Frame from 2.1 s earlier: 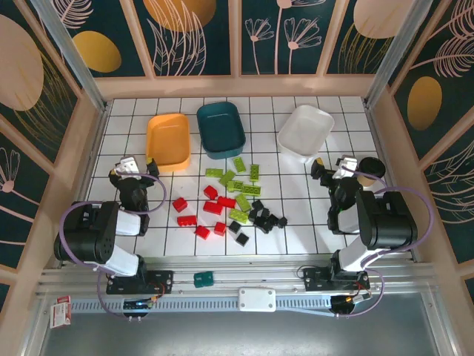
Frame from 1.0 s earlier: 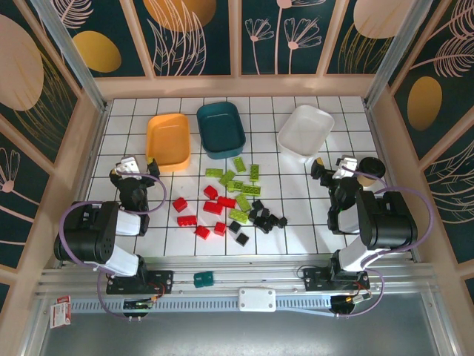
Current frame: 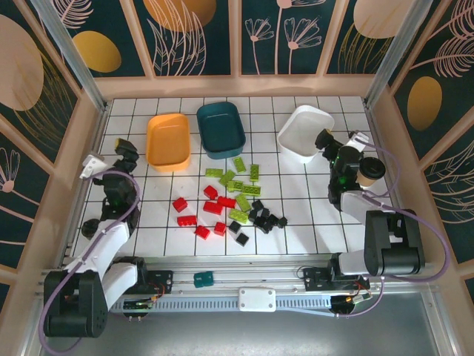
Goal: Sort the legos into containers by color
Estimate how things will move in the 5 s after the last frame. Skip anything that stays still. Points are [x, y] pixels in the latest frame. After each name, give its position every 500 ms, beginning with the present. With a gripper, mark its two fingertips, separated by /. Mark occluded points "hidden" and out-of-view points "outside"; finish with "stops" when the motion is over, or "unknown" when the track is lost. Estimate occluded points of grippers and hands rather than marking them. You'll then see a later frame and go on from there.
orange container: [168, 142] [168, 142] [168, 142] [168, 142] [170, 142] [180, 142] [181, 146] [182, 152] [182, 157] stops
teal container: [221, 131] [221, 131] [221, 131] [221, 131] [224, 131] [224, 131] [226, 132] [227, 136] stops
white container: [305, 133] [305, 133] [305, 133] [305, 133] [299, 133] [285, 134] [281, 137] [278, 139] stops
green lego brick: [239, 165] [239, 165] [239, 165] [239, 165] [239, 165] [239, 165] [240, 167] [242, 171] [243, 176] stops
robot's left gripper: [101, 162]/[118, 141] [122, 145]/[135, 127] [160, 130]/[176, 120] [170, 137]/[187, 129] [187, 135]/[202, 131] [200, 136]/[213, 133] [202, 143]/[213, 140] [204, 153]/[218, 149] [197, 139]/[217, 132] [177, 180]/[199, 173] [174, 188]/[194, 180]
robot's right gripper: [328, 132]/[350, 144] [292, 129]/[313, 137] [280, 121]/[297, 127] [272, 127]/[287, 133] [261, 135]/[273, 138] [247, 139]/[261, 141] [246, 142]/[260, 145] [249, 150]/[265, 153] [248, 136]/[266, 137] [250, 193]/[269, 190] [267, 209]/[286, 208]

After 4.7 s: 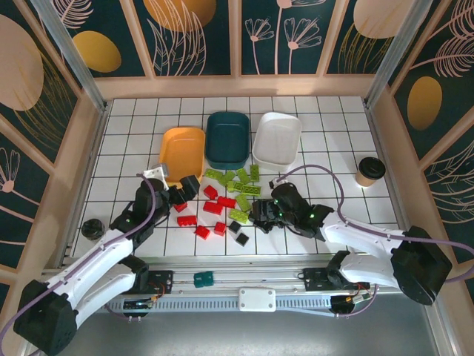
black lego brick: hidden [282, 222] hidden hidden hidden hidden hidden [266, 148] stops
robot's left gripper: [174, 185]/[195, 178] [174, 190]/[194, 182] [175, 192]/[196, 185] [175, 193]/[196, 185] [176, 191]/[197, 183] [172, 198]/[193, 189] [164, 208]/[185, 197] [167, 209]/[186, 201] [172, 203]/[182, 199] [174, 168]/[184, 164] [175, 154]/[193, 146]
robot's right gripper: [257, 206]/[275, 203] [272, 208]/[290, 209] [281, 218]/[293, 221] [286, 221]/[293, 222] [277, 164]/[282, 165] [263, 135]/[278, 137] [266, 148]/[280, 150] [268, 153]/[283, 155] [270, 156]/[285, 158] [272, 158]/[286, 160] [275, 163]/[289, 165]

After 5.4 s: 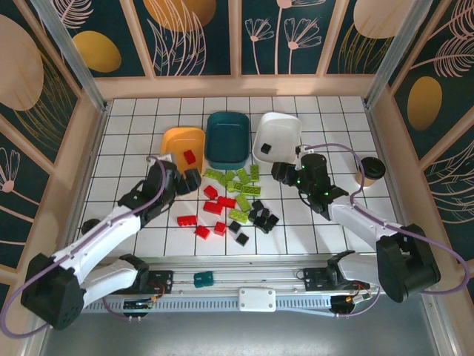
long red lego brick: [187, 220] hidden hidden hidden hidden [195, 145] stops
robot's left gripper: [174, 180]/[195, 173] [175, 216]/[197, 212] [177, 219]/[196, 217] [185, 190]/[200, 187] [176, 153]/[191, 149] [179, 152]/[200, 145] [184, 206]/[205, 205] [192, 226]/[208, 226] [191, 229]/[209, 230] [196, 225]/[216, 227] [200, 225]/[219, 228]
robot's right gripper: [275, 165]/[290, 167] [274, 165]/[288, 167] [275, 166]/[289, 168] [276, 169]/[290, 171] [277, 172]/[291, 175] [277, 180]/[292, 182] [276, 185]/[290, 187] [274, 188]/[288, 190] stops

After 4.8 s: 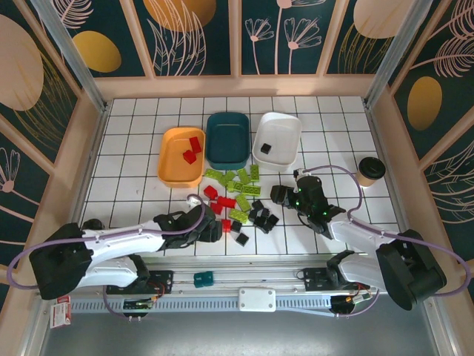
green lego brick: [243, 202] [243, 202] [243, 202] [243, 202] [243, 202] hidden hidden hidden hidden hidden [249, 177]
robot's left gripper: [197, 226]/[217, 228] [202, 224]/[217, 226] [201, 223]/[213, 224] [177, 175]/[190, 172] [172, 157]/[190, 150] [175, 158]/[198, 151] [168, 186]/[189, 177] [167, 191]/[188, 183] [167, 192]/[188, 184] [167, 192]/[188, 183] [170, 189]/[191, 181]
robot's right gripper: [274, 189]/[288, 192] [274, 188]/[288, 191] [274, 189]/[288, 191] [274, 189]/[288, 191] [268, 199]/[283, 199] [238, 217]/[253, 210] [234, 197]/[243, 194] [237, 203]/[247, 198] [243, 202]/[252, 198] [244, 203]/[250, 199] [246, 183]/[252, 181]

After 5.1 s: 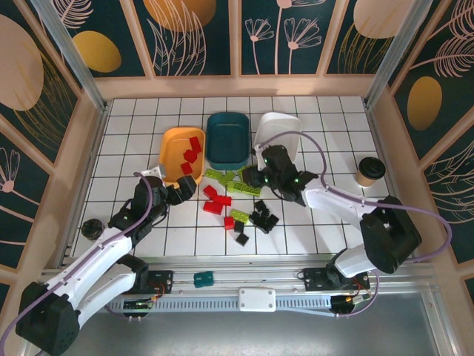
green lego brick: [249, 177] [241, 162] [234, 148] [228, 137] stops
green lego brick: [251, 190] [251, 190] [251, 190] [251, 190] hidden [251, 190] hidden hidden hidden [224, 154] [224, 154]
robot's left gripper: [170, 188]/[191, 180] [171, 188]/[192, 180] [173, 187]/[194, 178] [173, 191]/[193, 183] [173, 199]/[193, 191] stops
robot's right gripper: [244, 173]/[251, 171] [229, 132]/[235, 131] [224, 127]/[233, 126] [228, 146]/[241, 143] [242, 194]/[258, 189] [246, 190]/[262, 184] [241, 198]/[254, 192] [247, 195]/[253, 192] [230, 145]/[236, 143] [224, 138]/[237, 135] [242, 181]/[257, 177]

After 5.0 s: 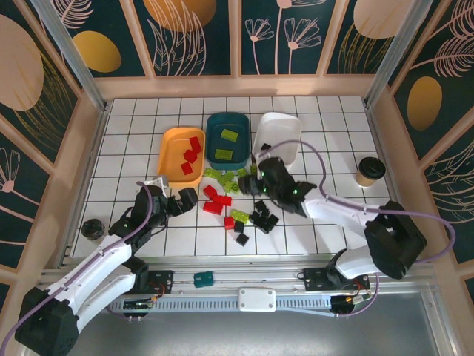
black lego brick: [242, 239] hidden hidden hidden [277, 154] [270, 155] [270, 155] [270, 155] [270, 155] [270, 155] hidden
black lego brick: [273, 220] hidden hidden [273, 220] [273, 220] [273, 220] [280, 211] [290, 199] [292, 196] hidden [293, 196]
robot's left gripper: [174, 200]/[194, 192] [174, 205]/[194, 197] [175, 204]/[194, 196] [176, 206]/[195, 198] [176, 206]/[196, 198] [179, 206]/[197, 198] stops
robot's right gripper: [242, 179]/[257, 176] [232, 240]/[246, 230] [238, 237]/[243, 233] [257, 170]/[264, 169] [273, 142]/[285, 144] [264, 161]/[280, 160] [259, 225]/[275, 221] [261, 231]/[277, 226] [265, 229]/[274, 226] [257, 218]/[265, 215] [263, 156]/[270, 156]

